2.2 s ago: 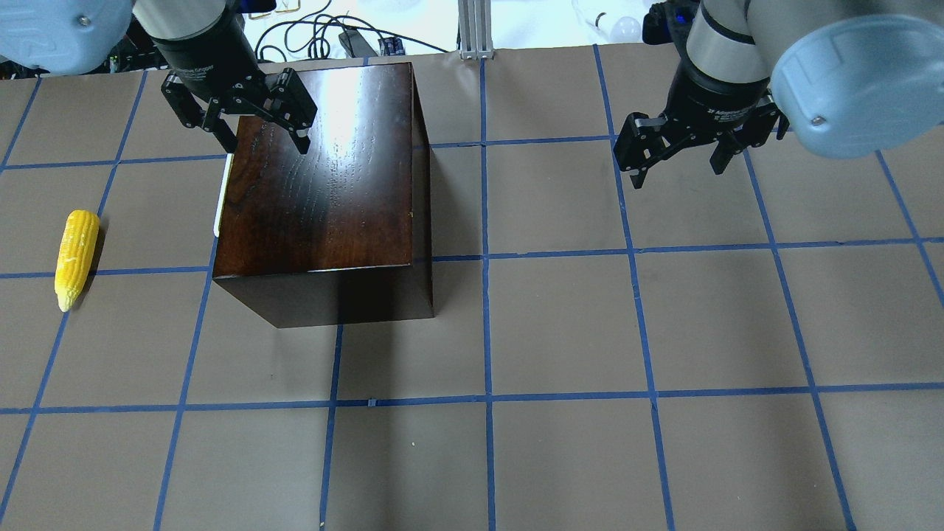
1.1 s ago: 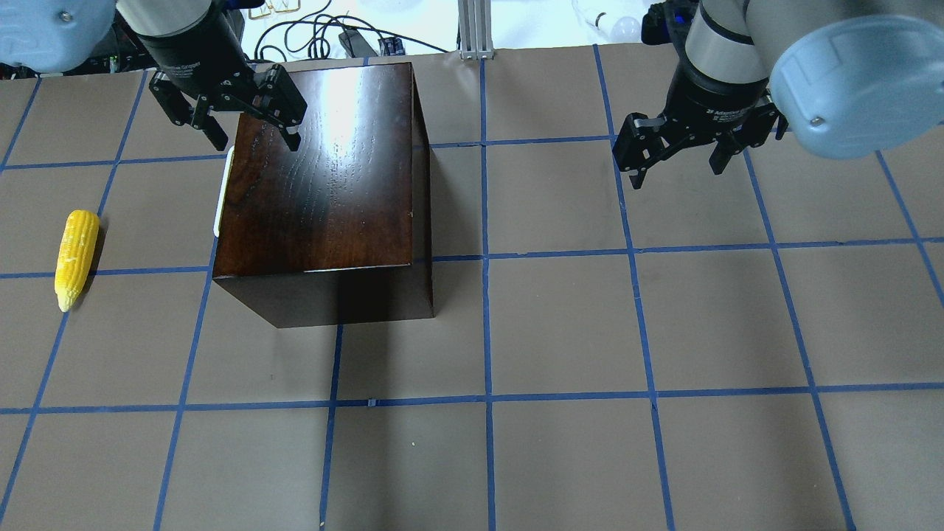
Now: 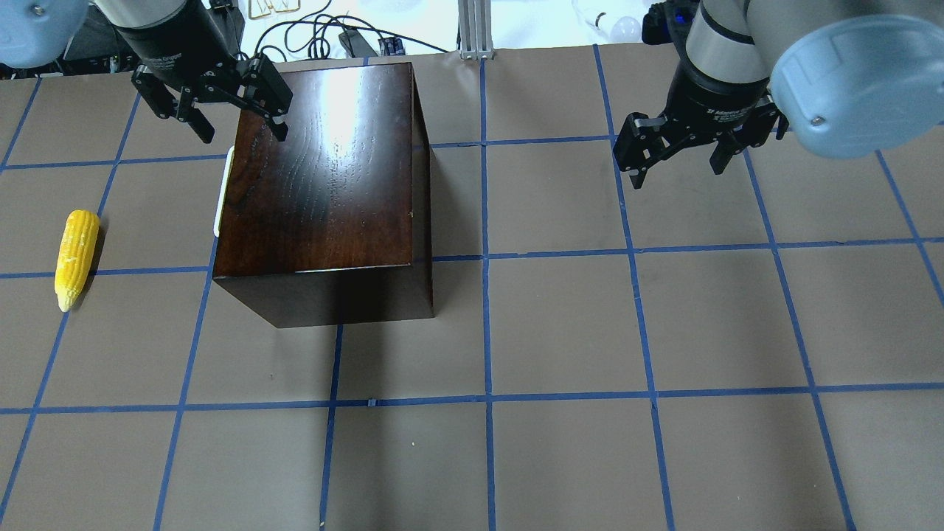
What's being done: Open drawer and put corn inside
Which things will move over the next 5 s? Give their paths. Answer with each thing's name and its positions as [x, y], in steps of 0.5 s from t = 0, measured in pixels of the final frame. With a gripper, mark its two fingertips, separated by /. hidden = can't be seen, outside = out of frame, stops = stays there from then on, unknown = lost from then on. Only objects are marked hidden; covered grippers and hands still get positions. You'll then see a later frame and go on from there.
robot's left gripper: [215, 139]/[282, 137] [159, 135]/[224, 125] [97, 143]/[155, 134] [105, 160]/[155, 154] [134, 170]/[179, 165] [160, 176]/[201, 170] [175, 180]/[215, 173] [186, 182]/[224, 174] [192, 183]/[229, 174] [196, 185]/[232, 176] [199, 187]/[235, 178]

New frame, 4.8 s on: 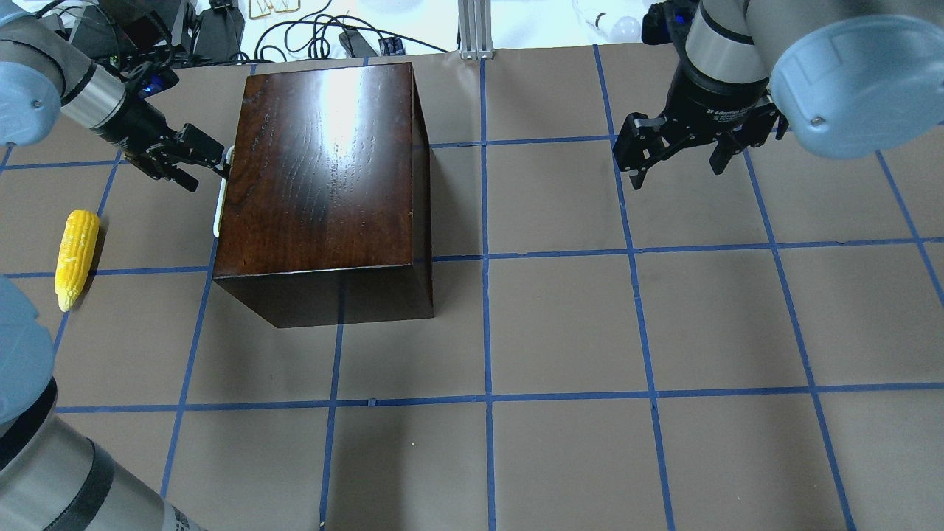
wooden drawer with white handle: [313, 193] [312, 193] [308, 193] [304, 193] [298, 194] [292, 195] [286, 195] [280, 196] [273, 196] [265, 197] [257, 198]
robot's left gripper: [198, 187]/[234, 177] [200, 187]/[235, 178] [196, 182]/[232, 175] [192, 180]/[228, 174] [187, 180]/[222, 175] [177, 176]/[213, 174] [169, 175]/[205, 175] [162, 173]/[197, 174] [158, 171]/[192, 173] [147, 175]/[181, 176] [142, 176]/[175, 179]

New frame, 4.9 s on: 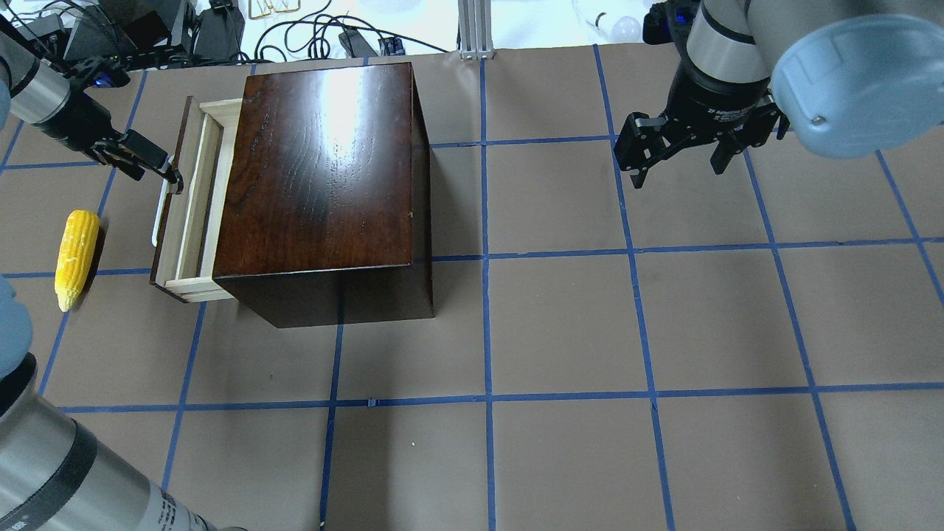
wooden drawer with white handle: [258, 198] [250, 199] [244, 198] [239, 196] stops
robot's left gripper: [143, 176]/[176, 179] [136, 177]/[169, 181] [132, 172]/[164, 178] [128, 170]/[160, 177] [126, 167]/[158, 175] [115, 167]/[147, 174] [63, 174]/[100, 177] [28, 200]/[73, 199] [29, 225]/[77, 220] [39, 239]/[87, 235] [50, 246]/[97, 242]

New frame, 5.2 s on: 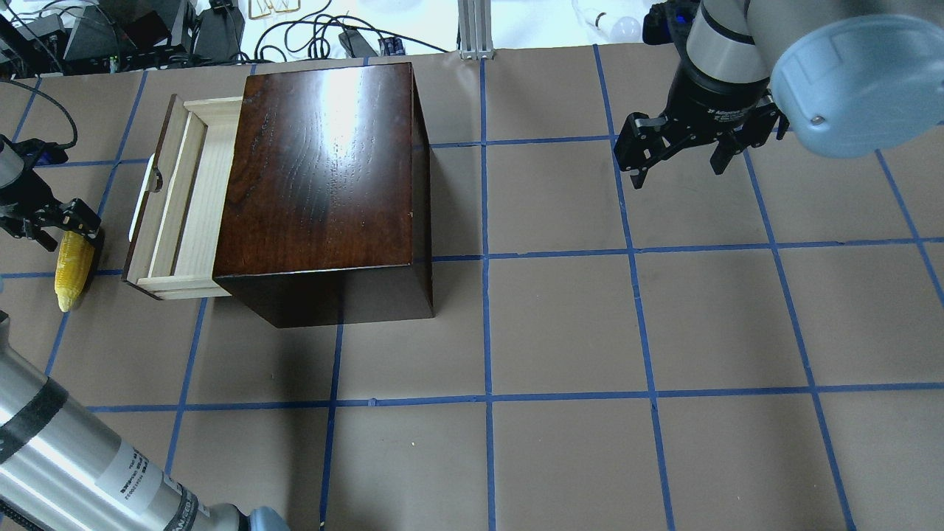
yellow corn cob: [75, 258] [65, 251] [46, 210] [42, 172] [70, 147] [162, 144] [180, 165] [185, 174] [195, 183] [204, 183] [206, 176]
robot's left gripper: [55, 247]/[98, 244] [62, 240]/[84, 238] [43, 197]/[67, 197] [47, 149]/[64, 150] [105, 117]/[122, 119] [175, 131]/[192, 131] [181, 150]/[197, 150] [189, 160]/[204, 160] [194, 167]/[210, 166] [180, 164]/[219, 162] [153, 142]/[207, 139]

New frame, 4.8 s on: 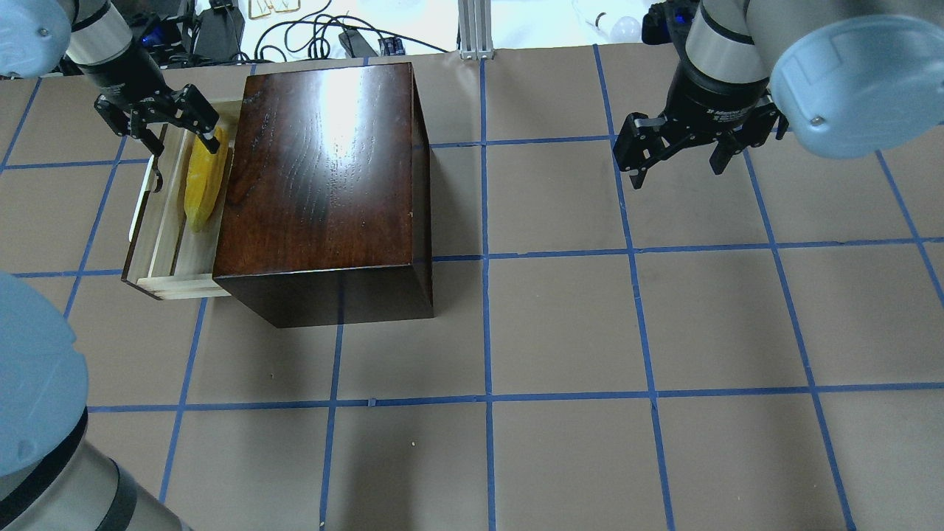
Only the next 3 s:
robot's left gripper: [163, 152]/[214, 150] [144, 124]/[201, 121] [176, 114]/[239, 111] [225, 138]/[290, 138] [241, 155]/[306, 156] [237, 161]/[304, 162] [231, 172]/[300, 172]

